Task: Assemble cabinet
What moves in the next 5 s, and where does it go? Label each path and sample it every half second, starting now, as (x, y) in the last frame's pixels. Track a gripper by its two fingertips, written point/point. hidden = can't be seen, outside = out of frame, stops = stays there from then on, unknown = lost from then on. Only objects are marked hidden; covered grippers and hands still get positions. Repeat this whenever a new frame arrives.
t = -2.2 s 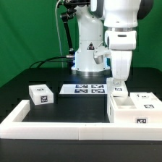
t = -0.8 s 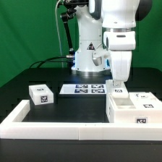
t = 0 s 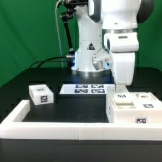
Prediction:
white cabinet door: (119, 93) (120, 94) (125, 98) (126, 100) stops
gripper: (119, 91)/(118, 90) (119, 92)/(119, 92) (124, 96)/(124, 95) (126, 99)/(126, 98) (127, 101)/(126, 100) (126, 100)/(125, 99) (122, 94)/(117, 85) (116, 78)/(118, 74) (114, 79)/(120, 75) (110, 80)/(128, 76) (111, 80)/(137, 76)

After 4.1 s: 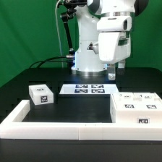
gripper: (113, 79)/(120, 75) (110, 80)/(131, 76) (112, 80)/(138, 77) (117, 84)/(145, 83) (118, 92)/(146, 91) (116, 94)/(144, 92) (115, 102)/(143, 101) (121, 105)/(148, 104) (117, 106)/(144, 104) (114, 106)/(142, 104) (118, 107)/(146, 106)

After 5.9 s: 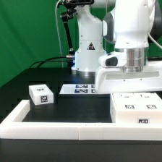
white cabinet door: (127, 102) (128, 99) (128, 96) (129, 93) (128, 93) (127, 93) (127, 97) (128, 104) stops
white cabinet body: (139, 109) (139, 105) (139, 100) (139, 97) (138, 96) (137, 96) (137, 97) (138, 100) stops
gripper: (127, 107)/(135, 107) (131, 107)/(131, 107) (132, 93)/(132, 93) (133, 78)/(133, 78) (133, 76)/(133, 76) (133, 70)/(133, 70) (132, 68)/(132, 68) (134, 63)/(134, 63) (128, 64)/(141, 63) (100, 74)/(127, 72) (67, 79)/(93, 76)

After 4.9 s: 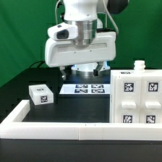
white cabinet top block: (41, 94) (41, 94) (41, 94) (41, 94) (41, 94) (41, 94) (41, 94) (41, 94) (42, 94) (51, 84) (67, 67)
gripper: (69, 79)/(95, 76) (69, 80)/(95, 76) (46, 83)/(69, 78) (27, 86)/(51, 81) (27, 90)/(50, 85) (28, 97)/(50, 92) (28, 97)/(51, 92) (28, 97)/(51, 92) (32, 96)/(48, 93) (36, 92)/(51, 88) (56, 72)/(72, 68)

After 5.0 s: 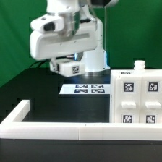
white cabinet top block: (67, 67) (97, 61) (99, 62) (118, 50) (132, 45) (136, 48) (140, 54) (143, 59) (144, 61) stops
gripper: (56, 72)/(72, 68) (86, 62)/(103, 60) (87, 63)/(104, 60) (104, 49)/(123, 46) (122, 49)/(141, 47) (123, 50)/(142, 48) (127, 56)/(147, 53) (134, 63)/(153, 60) (133, 64)/(152, 61) (133, 64)/(152, 61) (132, 63)/(154, 61)

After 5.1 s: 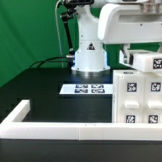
white cabinet top block: (144, 61) (145, 61) (142, 61) (140, 61) (141, 61) (143, 61) (140, 61) stops
gripper: (132, 63)/(154, 62) (130, 62)/(156, 63) (131, 62)/(156, 63) (134, 61)/(153, 64) (138, 61)/(149, 65) (140, 61)/(145, 66) (144, 60)/(146, 67) (148, 48)/(156, 51) (146, 49)/(160, 51) (141, 47)/outside (138, 49)/outside

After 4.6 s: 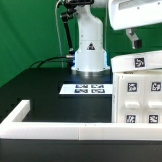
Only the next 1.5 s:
gripper: (140, 48)/outside (137, 49)/outside (139, 50)/outside (141, 49)/outside

